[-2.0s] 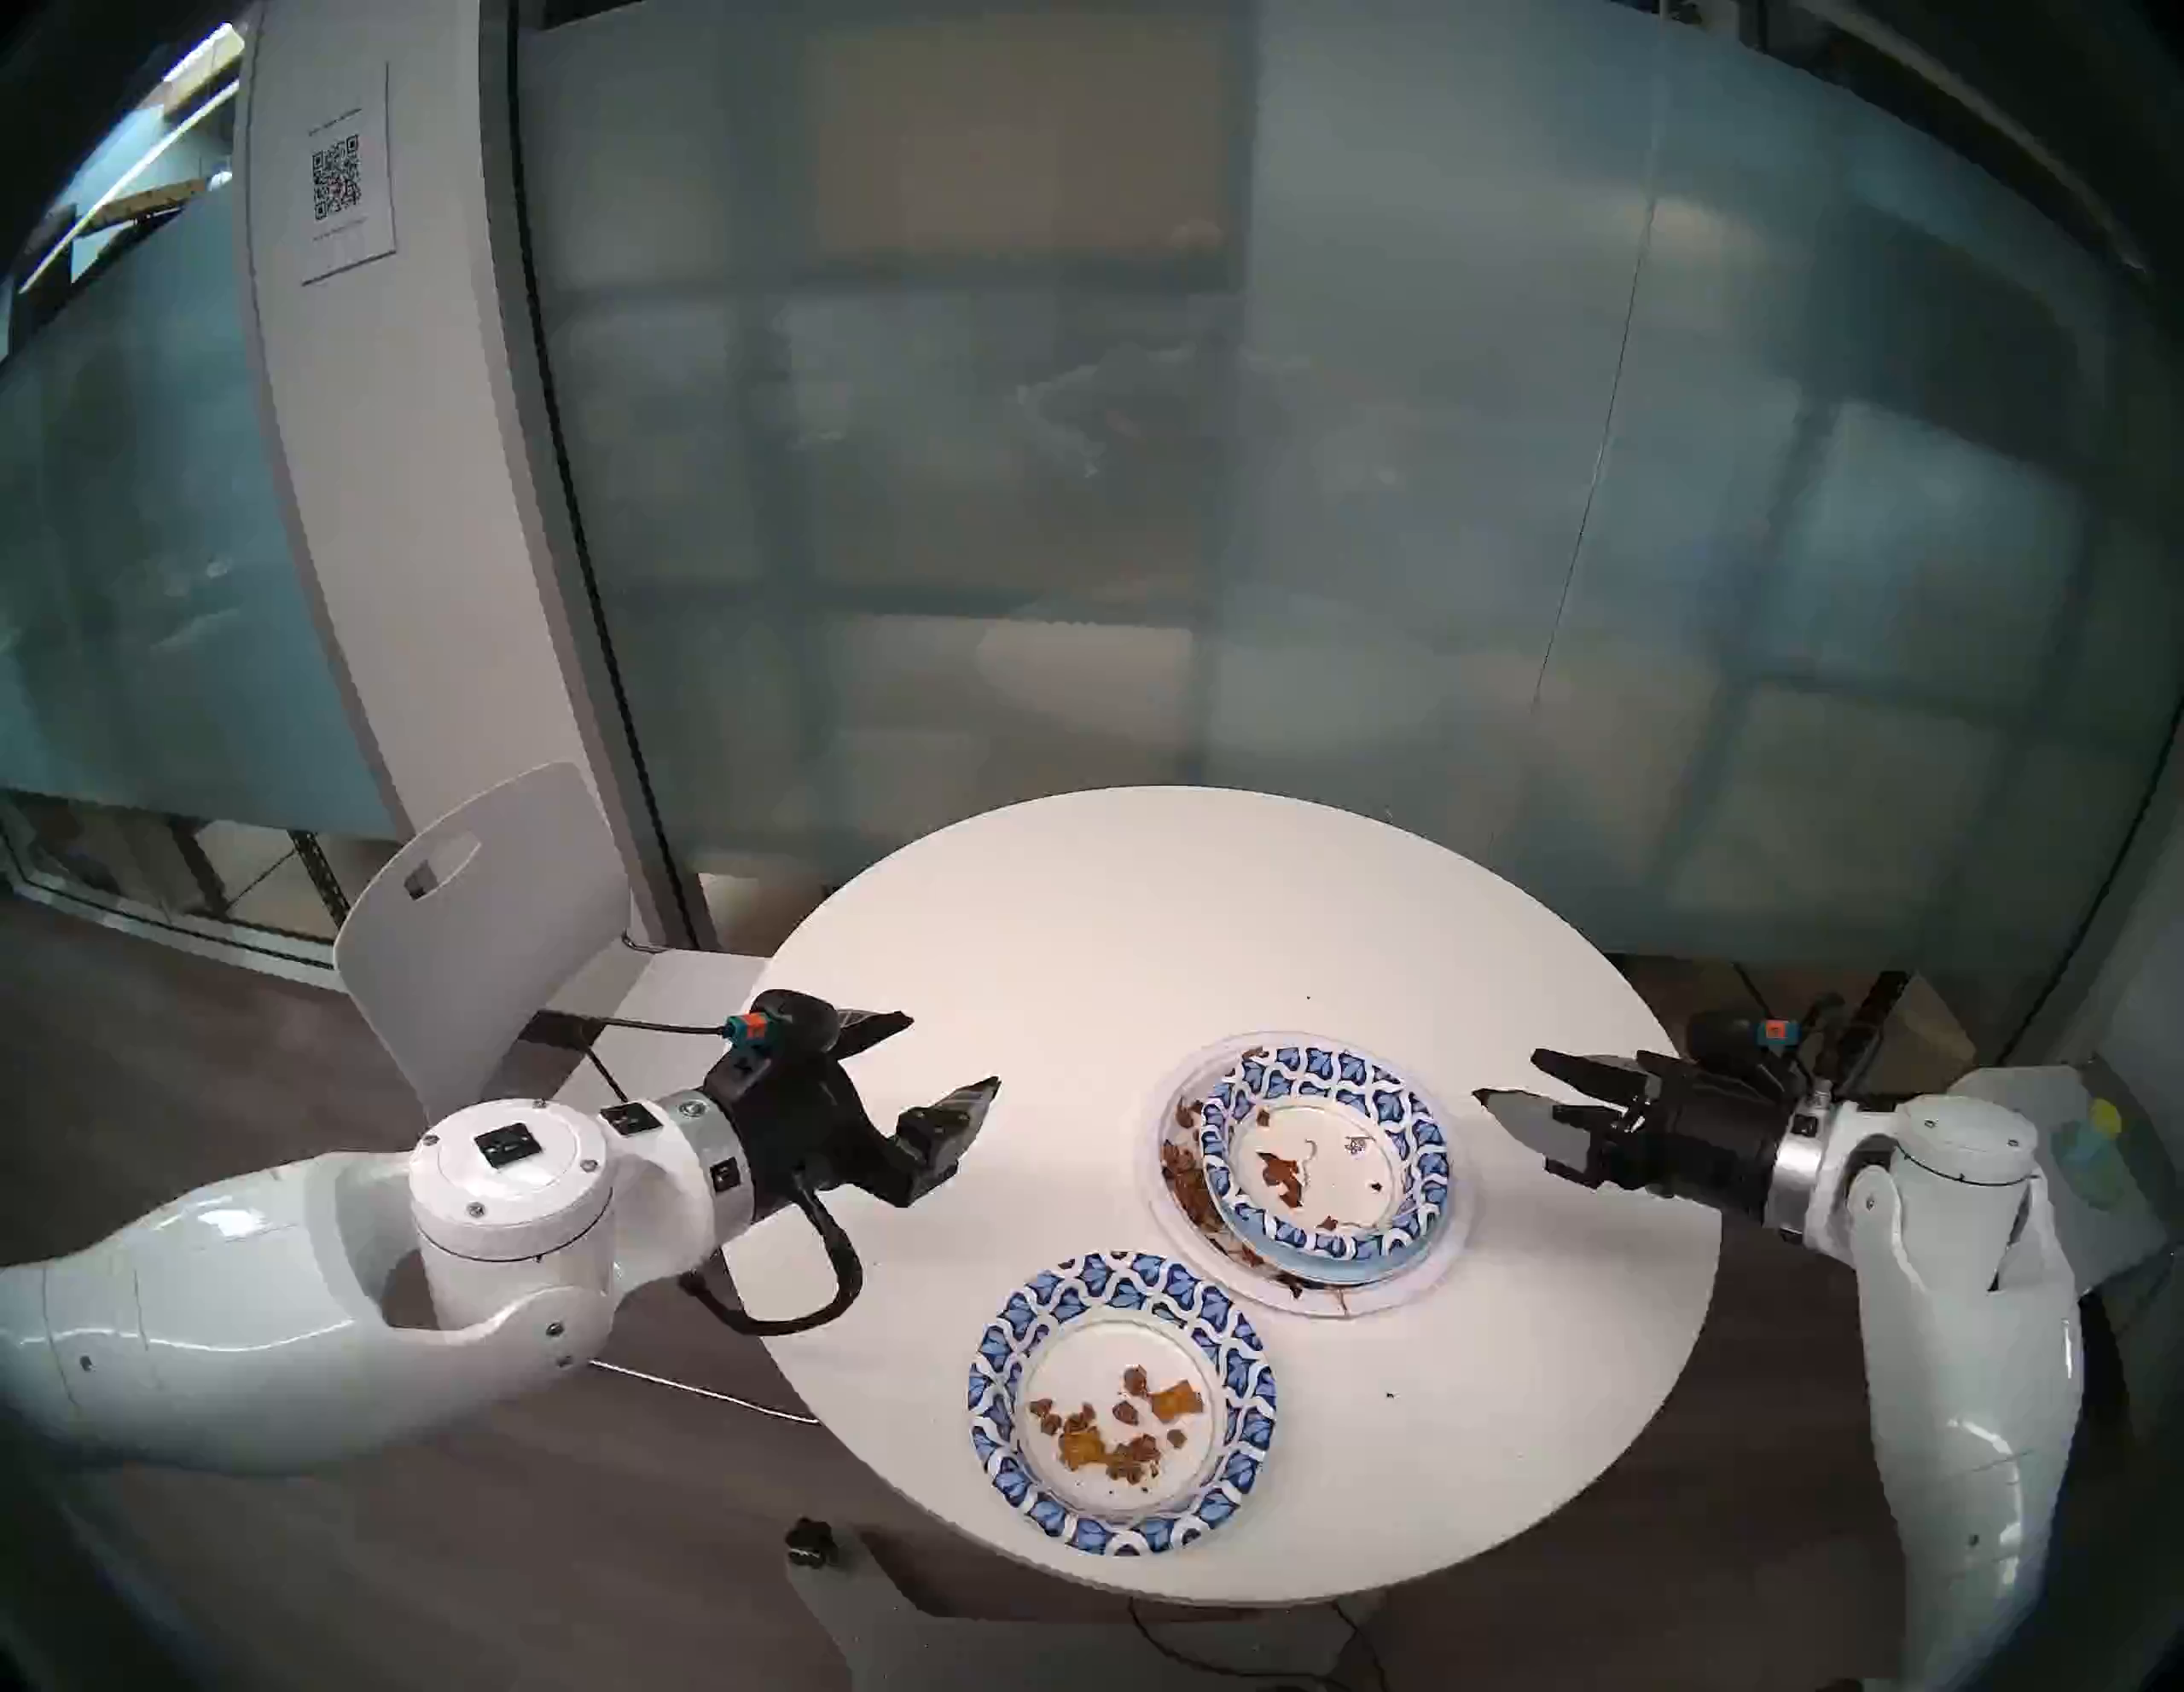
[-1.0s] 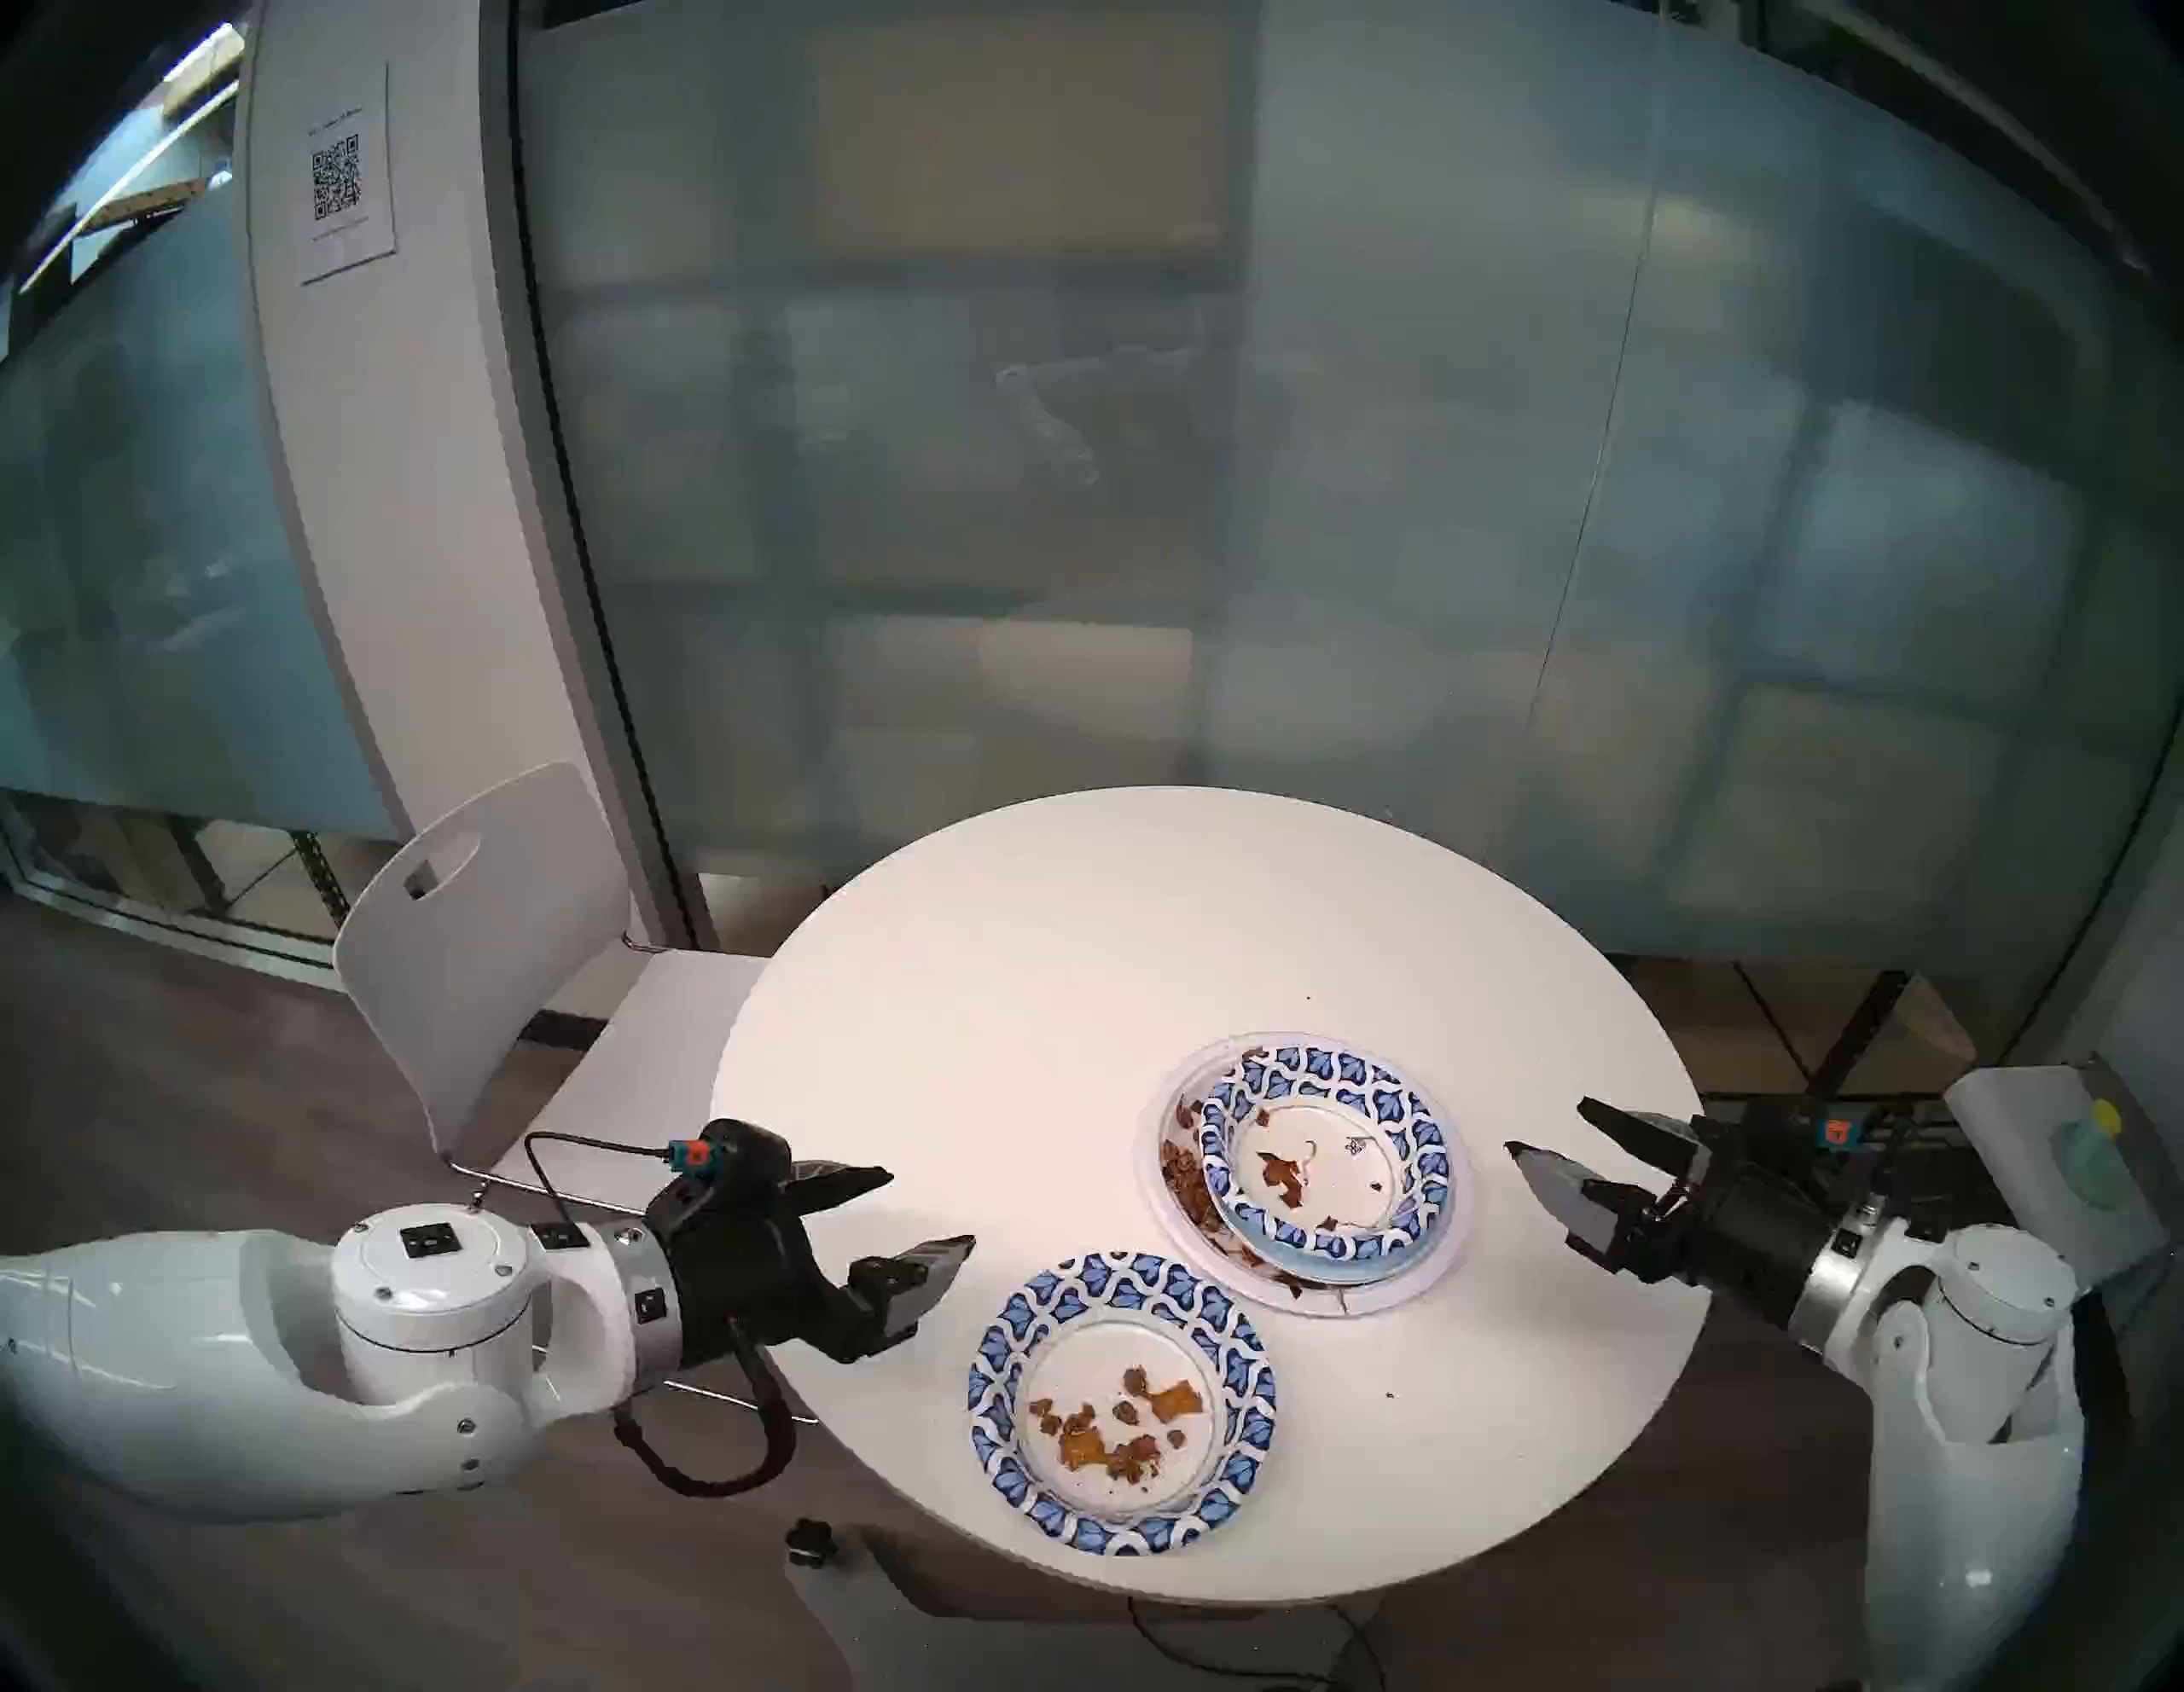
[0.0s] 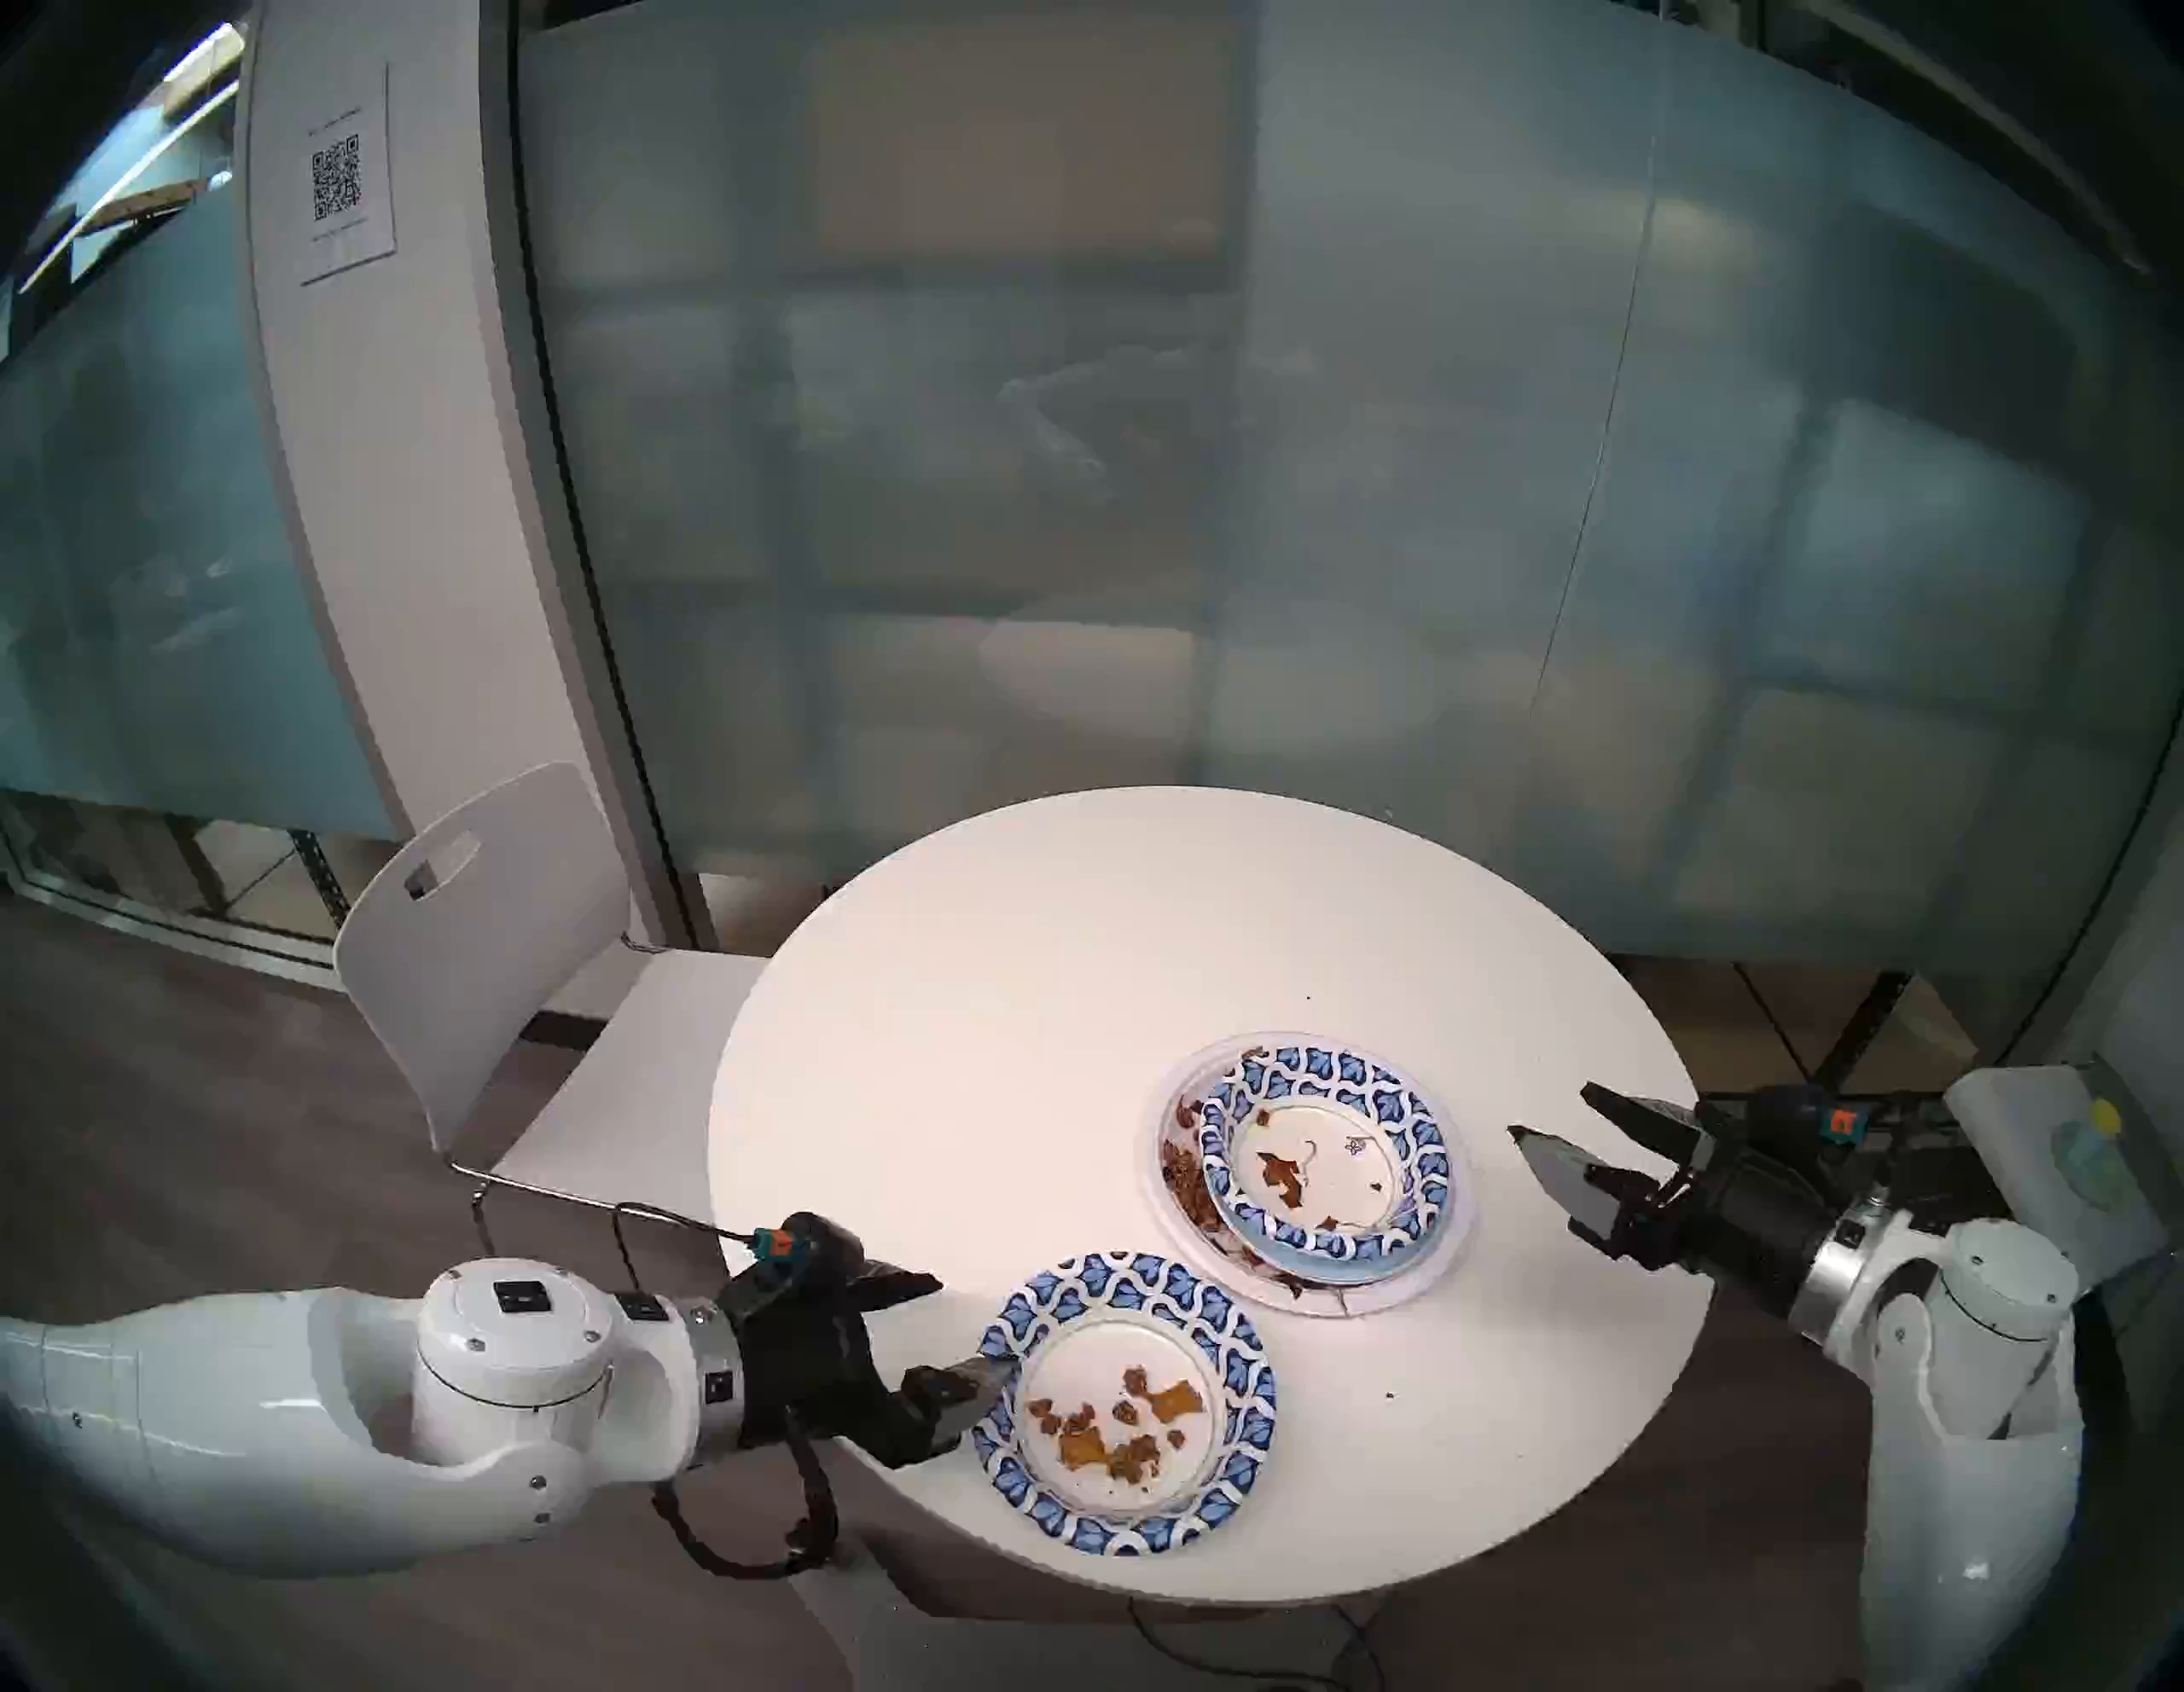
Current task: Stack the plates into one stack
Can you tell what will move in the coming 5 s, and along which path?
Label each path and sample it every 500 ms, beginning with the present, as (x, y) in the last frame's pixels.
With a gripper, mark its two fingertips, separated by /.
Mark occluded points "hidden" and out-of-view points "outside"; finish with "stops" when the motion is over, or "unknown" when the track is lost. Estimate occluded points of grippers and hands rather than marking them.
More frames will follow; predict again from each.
blue patterned plate with food scraps: (1123, 1402) (1123, 1402) (1123, 1402) (1123, 1402) (1123, 1402) (1120, 1403) (1113, 1397) (1098, 1368) (1071, 1327) (1051, 1245) (1089, 1139)
robot's left gripper: (936, 1281)/(1013, 1350) (943, 1269)/(1022, 1338) (949, 1263)/(1029, 1331) (956, 1280)/(1033, 1350) (966, 1295)/(1043, 1361) (990, 1298)/(1061, 1353) (1030, 1312)/(1044, 1322) (999, 1278)/(1011, 1282) (984, 1252)/(994, 1252) (965, 1178)/(974, 1177) (1003, 1088)/(1012, 1086)
robot's right gripper: (1583, 1098)/(1514, 1129) (1590, 1094)/(1521, 1125) (1594, 1093)/(1525, 1125) (1599, 1096)/(1531, 1126) (1597, 1102)/(1530, 1131) (1606, 1109)/(1538, 1136) (1611, 1116)/(1545, 1143) (1613, 1119)/(1548, 1145) (1604, 1121)/(1539, 1148) (1615, 1116)/(1549, 1143) (1637, 1139)/(1571, 1165)

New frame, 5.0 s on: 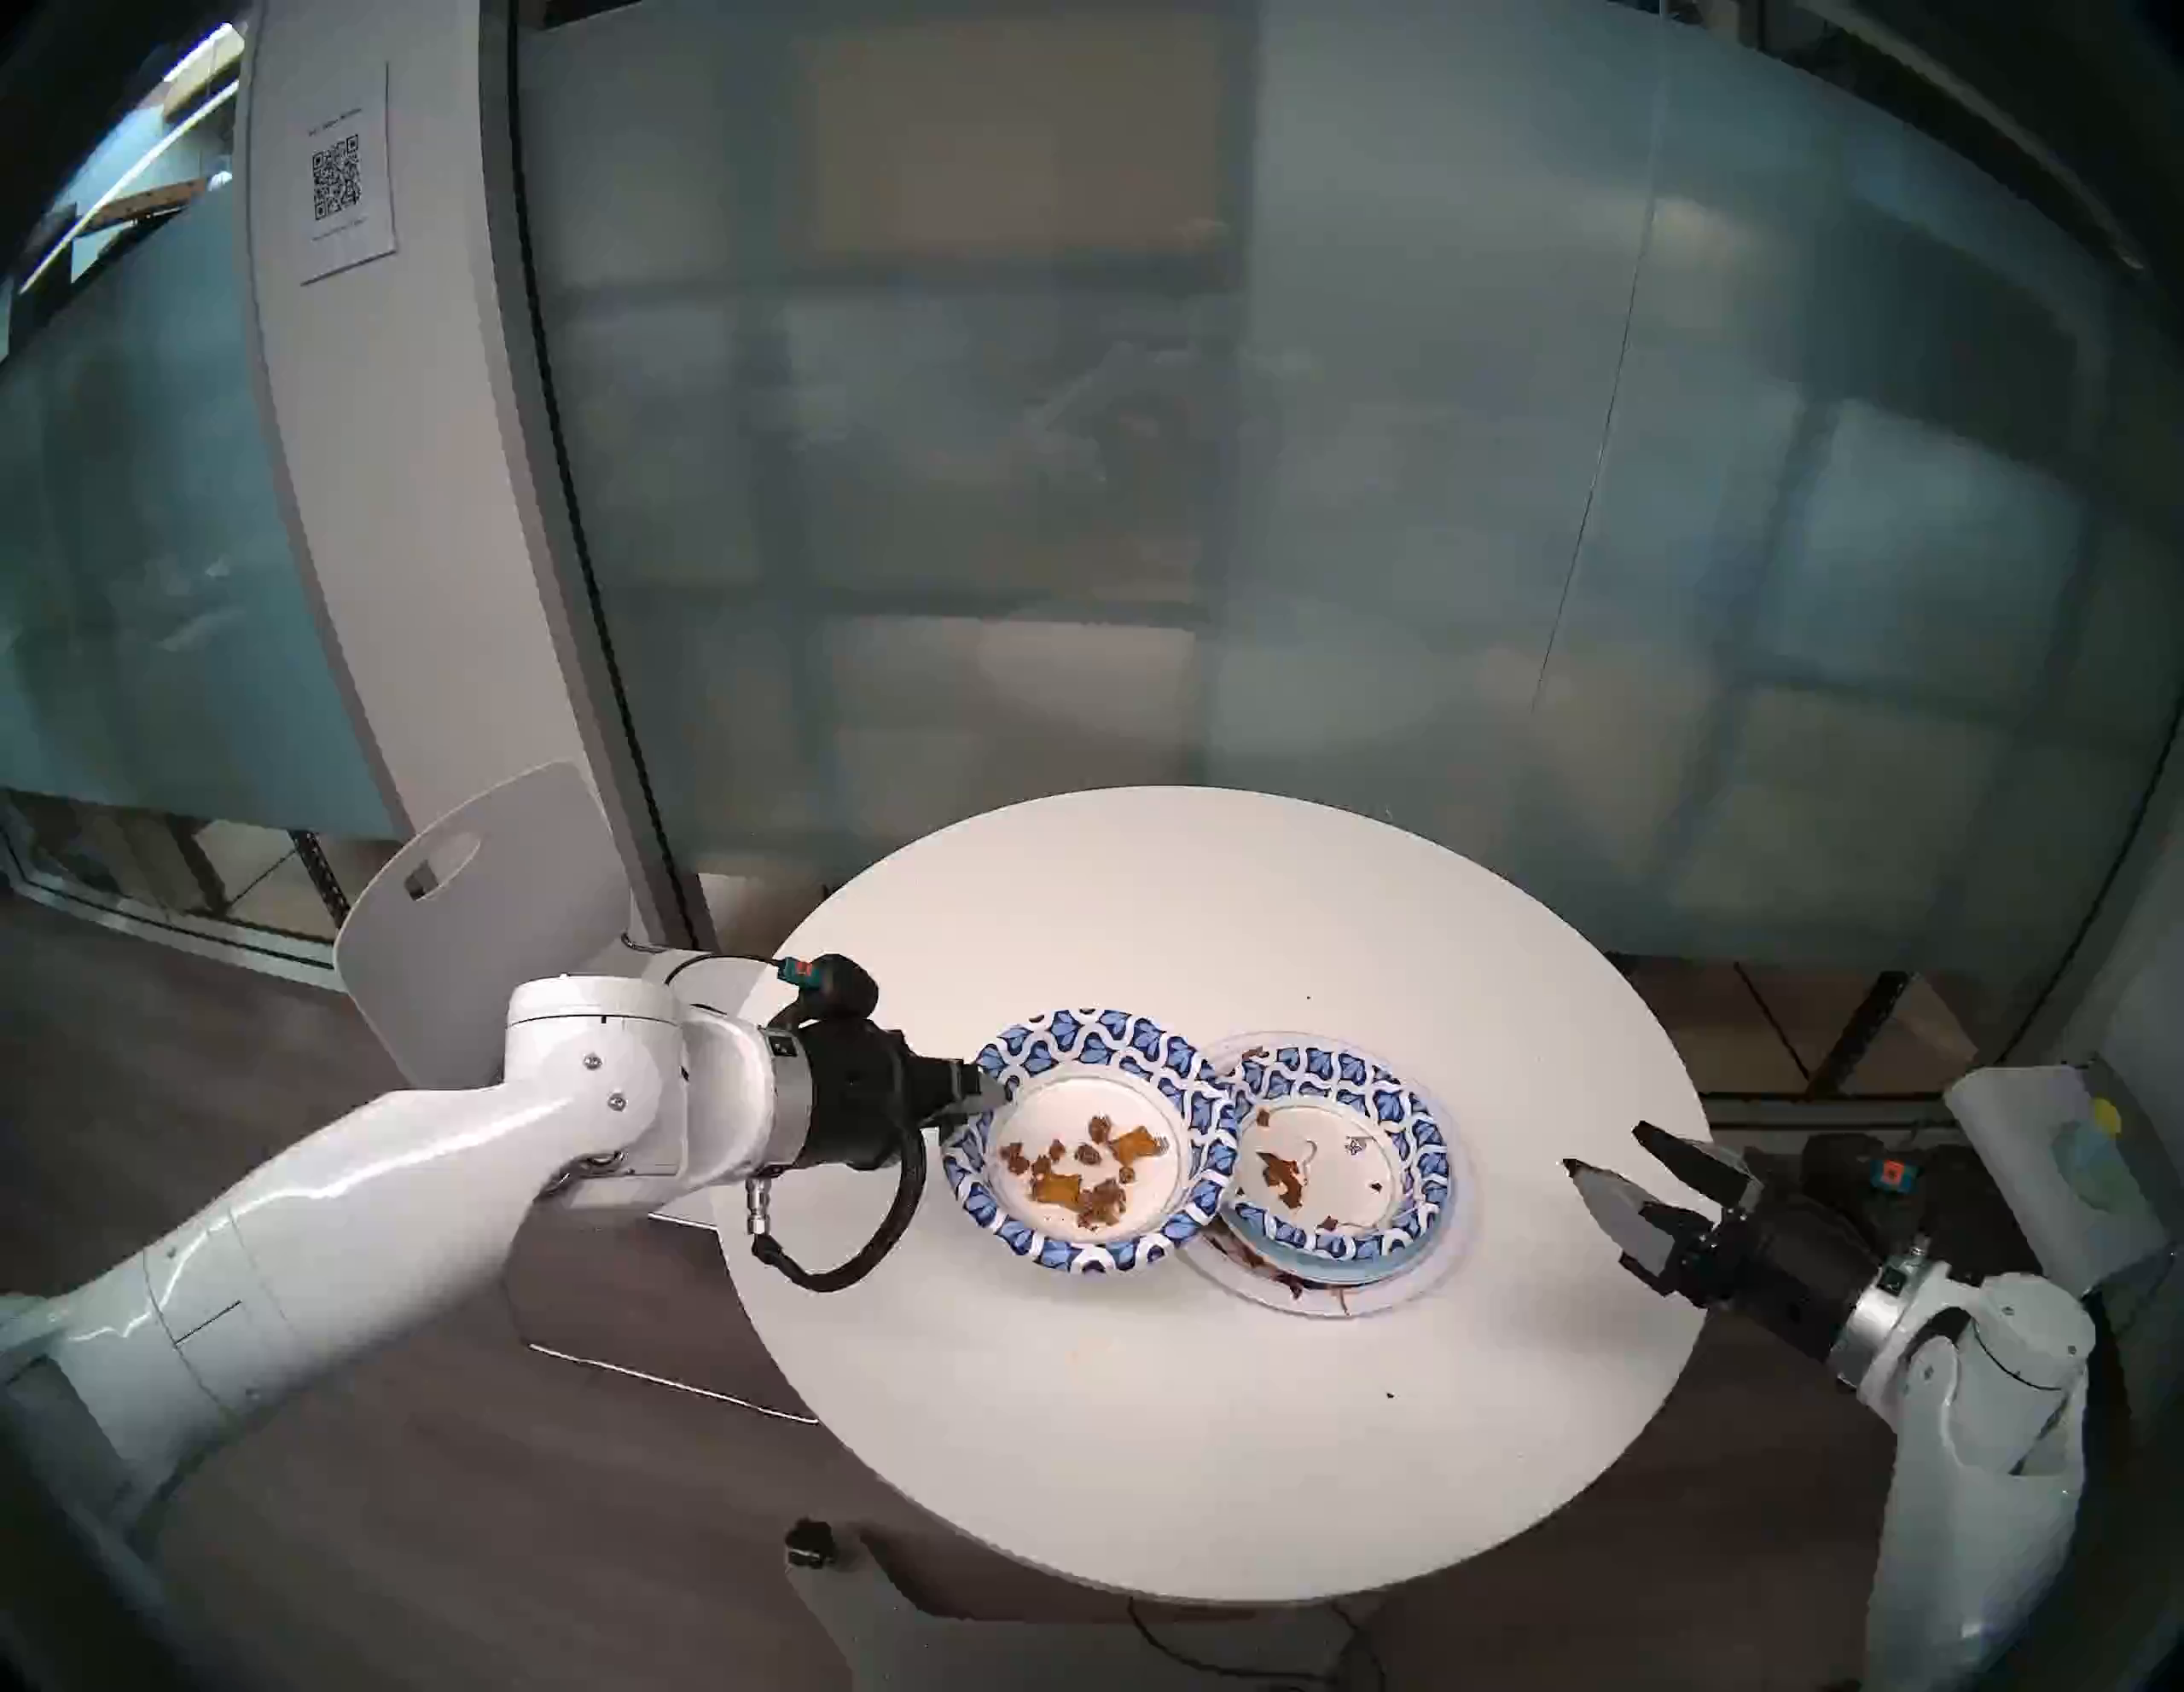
blue patterned plate with food scraps: (1089, 1139) (1202, 1140) (1278, 1135) (1319, 1126) (1349, 1109) (1345, 1119) (1333, 1135) (1321, 1152) stops
robot's left gripper: (1003, 1088)/(1012, 1086) (1122, 1091)/(1133, 1089) (1180, 1089)/(1191, 1087) (1230, 1067)/(1241, 1066) (1266, 1046)/(1278, 1045) (1252, 1050)/(1262, 1049) (1229, 1079)/(1239, 1078) (1188, 1051)/(1283, 1049) (1142, 981)/(1242, 985) (1033, 958)/(1137, 958) (935, 971)/(1037, 966)
robot's right gripper: (1637, 1139)/(1571, 1165) (1673, 1165)/(1606, 1190) (1714, 1192)/(1647, 1217) (1727, 1207)/(1661, 1230) (1731, 1209)/(1665, 1231) (1719, 1207)/(1655, 1229) (1711, 1205)/(1647, 1227) (1715, 1209)/(1651, 1231) (1663, 1186)/(1596, 1213) (1615, 1126)/(1543, 1158) (1587, 1091)/(1515, 1122)

